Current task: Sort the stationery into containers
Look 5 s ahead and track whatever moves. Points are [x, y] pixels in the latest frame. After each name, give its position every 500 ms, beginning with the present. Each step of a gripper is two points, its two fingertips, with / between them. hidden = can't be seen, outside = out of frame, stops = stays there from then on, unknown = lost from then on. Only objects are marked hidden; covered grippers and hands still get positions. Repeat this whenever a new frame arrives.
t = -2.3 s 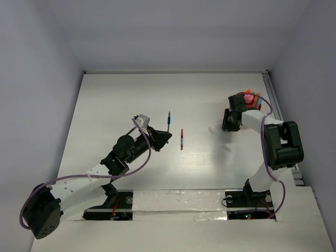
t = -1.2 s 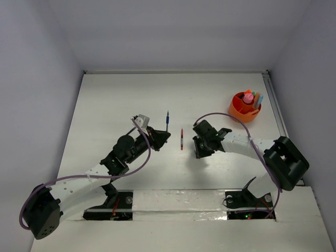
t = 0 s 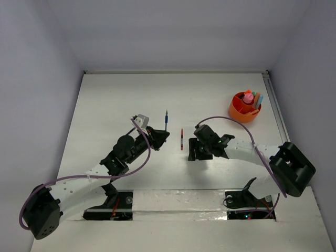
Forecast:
blue pen cap: hidden hidden hidden [206, 146] [206, 146] [206, 146] [207, 145] hidden [183, 110] [174, 109] [170, 109]
robot's right gripper: [189, 159]/[199, 158] [193, 151]/[206, 152] [202, 145]/[212, 147] [202, 141]/[209, 142] [200, 141]/[210, 141] [203, 143]/[208, 143] [204, 142]/[206, 143] [201, 127]/[203, 127] [182, 106]/[183, 106] [170, 104]/[172, 104] [169, 106]/[170, 105]

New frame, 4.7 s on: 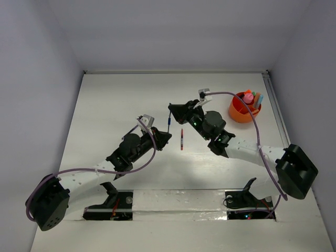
blue-grip pen: [169, 128] [169, 129] [169, 129] [169, 128] [169, 128] [169, 128] [170, 128] [169, 128] [169, 128] [171, 129] [175, 132]
blue pen cap: [170, 108] [170, 109] [171, 107] [169, 110] [170, 110] [171, 110] [172, 108] [171, 109] [170, 112] [173, 116] [178, 119]
robot's right gripper: [169, 105]/[171, 105] [169, 106]/[170, 105] [170, 103]/[172, 103] [168, 106]/[169, 106] [169, 107]/[170, 107] [170, 107]/[171, 106] [172, 104]/[173, 104] [171, 106]/[172, 106] [171, 108]/[172, 108] [170, 115]/[171, 114] [177, 118]/[179, 118]

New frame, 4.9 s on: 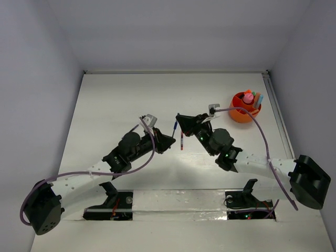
blue-grip pen: [174, 131] [176, 137] [176, 140] [169, 124] [171, 133] [184, 128] [202, 116] [220, 103] hidden hidden hidden
blue pen cap: [177, 118] [180, 123] [177, 127] [164, 112] [166, 121] [182, 116] [204, 105] [226, 93] hidden hidden hidden
robot's left gripper: [173, 137]/[174, 138] [176, 142]/[177, 142] [177, 146]/[178, 147] [175, 130]/[176, 131] [173, 138]/[174, 138] [178, 145]/[179, 145] [175, 141]/[181, 147] [169, 140]/[179, 152] [165, 139]/[175, 151] [164, 139]/[175, 150] [163, 138]/[174, 149]
robot's right gripper: [176, 117]/[177, 117] [179, 123]/[180, 123] [176, 129]/[178, 129] [175, 134]/[175, 134] [178, 132]/[187, 123] [166, 138]/[169, 128] [167, 128]/[168, 126] [220, 93]/[222, 94] [240, 83]/[242, 83] [238, 85]/[241, 85] [233, 82]/[248, 84]

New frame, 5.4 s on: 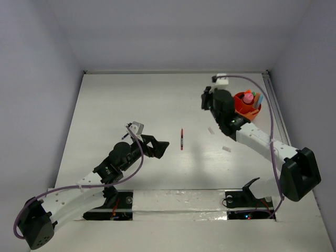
blue-grip pen: hidden [222, 104] [221, 104] [217, 104] [215, 114] [214, 117] [215, 117] [221, 101] hidden [235, 98] hidden
blue pen cap: hidden hidden hidden hidden hidden hidden [214, 109] hidden hidden [234, 93] hidden
robot's right gripper: [203, 94]/[205, 94] [208, 93]/[213, 93] [212, 102]/[220, 103] [217, 109]/[219, 110] [211, 121]/[215, 121] [211, 113]/[217, 113] [215, 111]/[215, 111] [230, 82]/[230, 82] [245, 84]/[245, 84] [244, 92]/[245, 92] [240, 89]/[246, 90]

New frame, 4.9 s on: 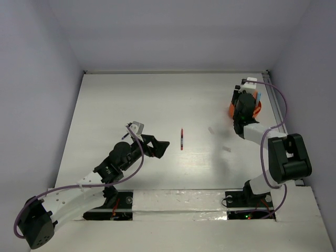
red pen: [182, 139] [182, 139] [182, 139] [180, 139] [181, 139] [177, 138] [172, 137] [166, 136] [164, 134] stops
robot's left gripper: [154, 136]/[169, 142] [152, 135]/[168, 140] [150, 136]/[165, 139] [154, 139]/[166, 141] [160, 145]/[168, 146] [166, 144]/[172, 146] [170, 142]/[172, 142] [169, 139]/[170, 140] [165, 137]/[166, 138] stops
robot's right gripper: [239, 90]/[246, 91] [220, 88]/[220, 88] [184, 131]/[192, 129] [178, 137]/[183, 136] [180, 133]/[180, 133] [170, 126]/[170, 126] [166, 133]/[166, 133] [167, 132]/[171, 131] [208, 126]/[208, 126] [207, 127]/[216, 126] [212, 128]/[214, 128]

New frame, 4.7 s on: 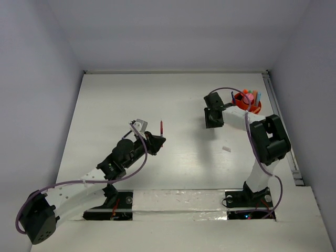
red pen: [162, 133] [162, 134] [164, 136] [169, 138] [173, 140] [173, 139] [173, 139] [172, 139] [172, 140] [173, 141] [175, 143]
clear pen cap: [211, 130] [210, 131] [200, 124] [187, 118] [178, 118] [176, 118] [176, 117] [174, 120] [174, 125] [175, 128] [176, 129]
robot's left gripper: [164, 137]/[165, 138] [164, 138]/[165, 138] [165, 140]/[166, 140] [172, 142]/[173, 142] [175, 144]/[176, 144] [175, 144]/[176, 144] [175, 143]/[176, 144] [174, 143]/[175, 143] [174, 144]/[174, 144] [175, 145]/[175, 145] [177, 146]/[177, 146]
robot's right gripper: [210, 127]/[215, 126] [211, 128]/[213, 128] [199, 119]/[201, 119] [185, 113]/[186, 114] [177, 114]/[177, 114] [174, 113]/[175, 114] [175, 113]/[175, 113] [173, 115]/[174, 115] [172, 121]/[173, 120] [173, 124]/[174, 123] [174, 125]/[175, 124]

